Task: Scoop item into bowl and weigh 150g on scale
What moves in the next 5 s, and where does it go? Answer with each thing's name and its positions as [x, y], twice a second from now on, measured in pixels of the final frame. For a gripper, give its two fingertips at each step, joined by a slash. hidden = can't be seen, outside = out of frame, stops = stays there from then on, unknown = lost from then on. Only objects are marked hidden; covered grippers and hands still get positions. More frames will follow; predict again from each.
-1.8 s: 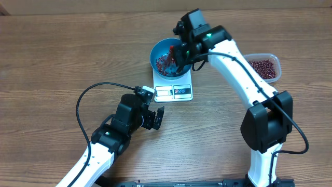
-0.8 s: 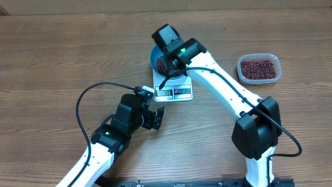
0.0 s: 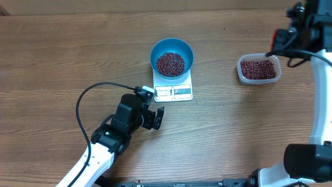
orange measuring scoop: [275, 40] hidden hidden hidden [254, 67] [255, 68] [257, 69] [261, 69] [264, 67] [263, 62] [242, 55]
robot's right gripper: [280, 49]/[280, 49] [273, 67]/[273, 67] [265, 74]/[265, 74] [255, 76]/[255, 76] [250, 75]/[250, 75] [248, 76]/[248, 76] [253, 76]/[253, 76] [261, 75]/[261, 75] [266, 76]/[266, 76] [265, 72]/[265, 72] [249, 67]/[249, 67]

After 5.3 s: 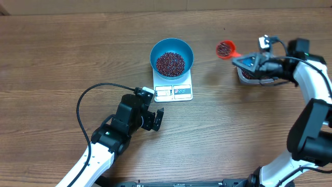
orange measuring scoop: [227, 50] [200, 53] [178, 55] hidden hidden [212, 34] [247, 42] [267, 51] [261, 57] [255, 64] [256, 66]
robot's right gripper: [230, 61]/[230, 61] [198, 56]/[198, 56] [180, 65]/[180, 65] [183, 62]/[183, 62] [181, 62]/[181, 62] [193, 53]/[193, 53] [257, 51]/[257, 51] [268, 69]/[268, 69] [260, 75]/[260, 75] [248, 76]/[248, 76] [255, 73]/[255, 73]

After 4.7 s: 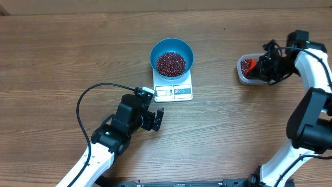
orange measuring scoop: [252, 66] [258, 66] [255, 62] [246, 57] [224, 52] [198, 48] hidden hidden hidden [198, 30] hidden
robot's right gripper: [249, 75]/[249, 75] [259, 72]/[259, 72] [264, 70]/[264, 70] [261, 67]/[261, 67] [227, 63]/[227, 63] [190, 59]/[190, 59] [181, 60]/[181, 60] [186, 55]/[186, 55] [182, 57]/[182, 57] [238, 46]/[238, 46] [266, 62]/[266, 62]

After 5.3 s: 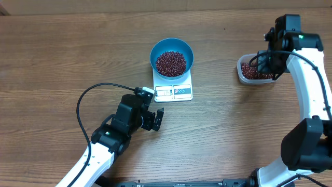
orange measuring scoop: hidden hidden hidden hidden hidden [247, 66] [254, 69] [260, 68] [263, 66] [236, 59] [206, 52]
robot's right gripper: [265, 69]/[265, 69] [268, 75]/[268, 75] [267, 77]/[267, 77] [265, 81]/[265, 81] [254, 84]/[254, 84] [244, 81]/[244, 81] [255, 77]/[255, 77] [262, 77]/[262, 77] [266, 76]/[266, 76] [247, 69]/[247, 69] [207, 57]/[207, 57]

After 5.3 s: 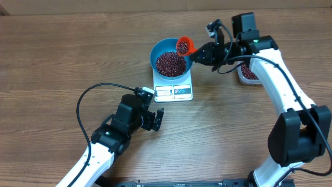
orange measuring scoop: [186, 47] [182, 49] [180, 49] stops
robot's right gripper: [191, 58]/[191, 58] [185, 60]/[185, 60] [183, 60]/[183, 60] [181, 61]/[181, 61] [181, 62]/[181, 62] [181, 61]/[181, 61] [181, 61]/[181, 61] [183, 61]/[183, 61] stops

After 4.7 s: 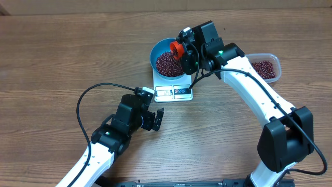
orange measuring scoop: [177, 50] [178, 49] [179, 50] [178, 47] [178, 46] hidden hidden [257, 47] [259, 62] [255, 66] [252, 66]
robot's right gripper: [183, 60]/[183, 60] [185, 59]/[185, 59] [185, 60]/[185, 60] [185, 57]/[185, 57] [187, 55]/[187, 55] [183, 57]/[183, 57] [196, 53]/[196, 53] [253, 56]/[253, 56] [261, 75]/[261, 75] [256, 77]/[256, 77] [250, 77]/[250, 77]

